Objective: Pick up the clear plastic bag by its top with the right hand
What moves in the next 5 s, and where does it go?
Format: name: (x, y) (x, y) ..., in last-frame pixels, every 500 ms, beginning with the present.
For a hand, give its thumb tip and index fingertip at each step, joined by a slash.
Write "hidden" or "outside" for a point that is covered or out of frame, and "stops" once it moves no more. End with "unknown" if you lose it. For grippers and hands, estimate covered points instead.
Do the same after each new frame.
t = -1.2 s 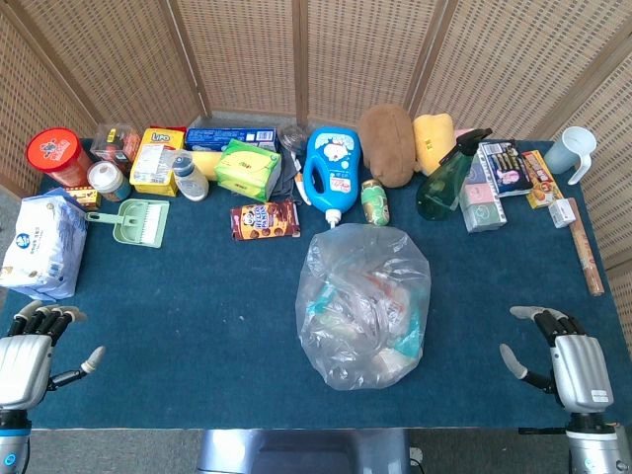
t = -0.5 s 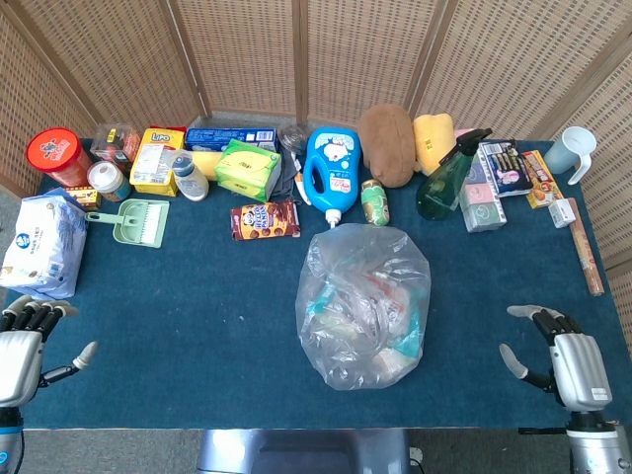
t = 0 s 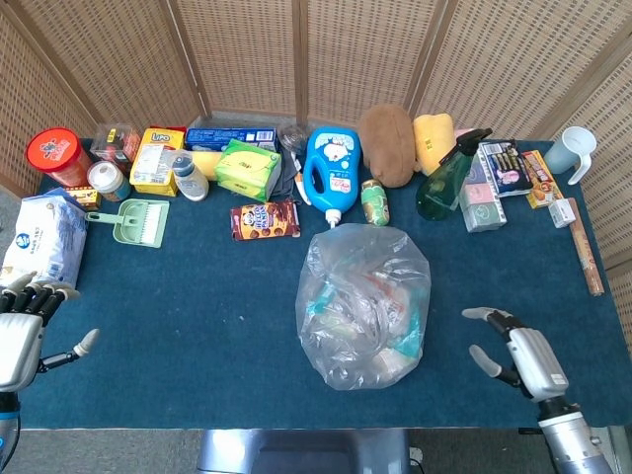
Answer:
clear plastic bag with items: (363, 306) (363, 306) (363, 306) (361, 307) (358, 309) (354, 308) (353, 302) (350, 296) stops
left robot hand: (97, 332)/(79, 295) (104, 330)/(87, 293) (104, 329)/(87, 293) (103, 327)/(86, 293) (102, 326)/(85, 293) (101, 326)/(84, 294) (105, 326)/(89, 295) (108, 327)/(93, 295) (110, 327)/(95, 296) stops
right robot hand: (472, 348)/(463, 313) (422, 352)/(416, 320) (383, 353)/(376, 323) (356, 341)/(347, 322) (334, 325)/(321, 321) (352, 296)/(314, 301) (360, 281)/(313, 278) (365, 266)/(316, 261) (363, 258)/(315, 251) (349, 272)/(310, 260) (355, 272)/(315, 259)

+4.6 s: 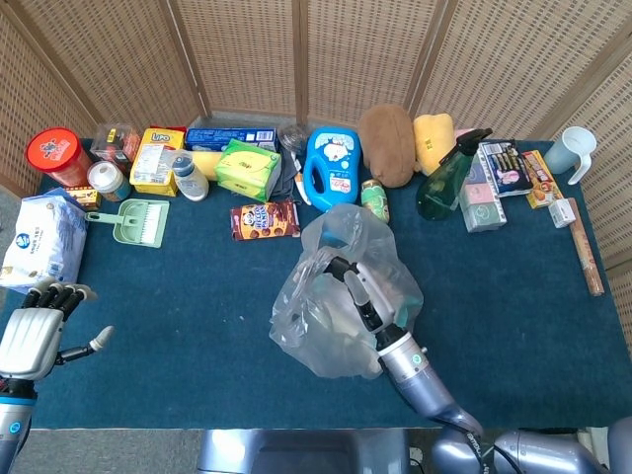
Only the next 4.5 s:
clear plastic bag with items: (347, 294) (348, 294) (349, 293) (349, 291) (354, 288) (357, 285) (363, 286) (370, 267) (382, 244) (407, 255)
right robot hand: (348, 274)/(309, 262) (357, 272)/(317, 258) (364, 263)/(326, 248) (360, 253)/(322, 243) (358, 227)/(302, 233) (365, 207)/(300, 222) (385, 185)/(328, 200) (403, 164)/(370, 178) (420, 146)/(409, 161) (440, 132)/(430, 149)

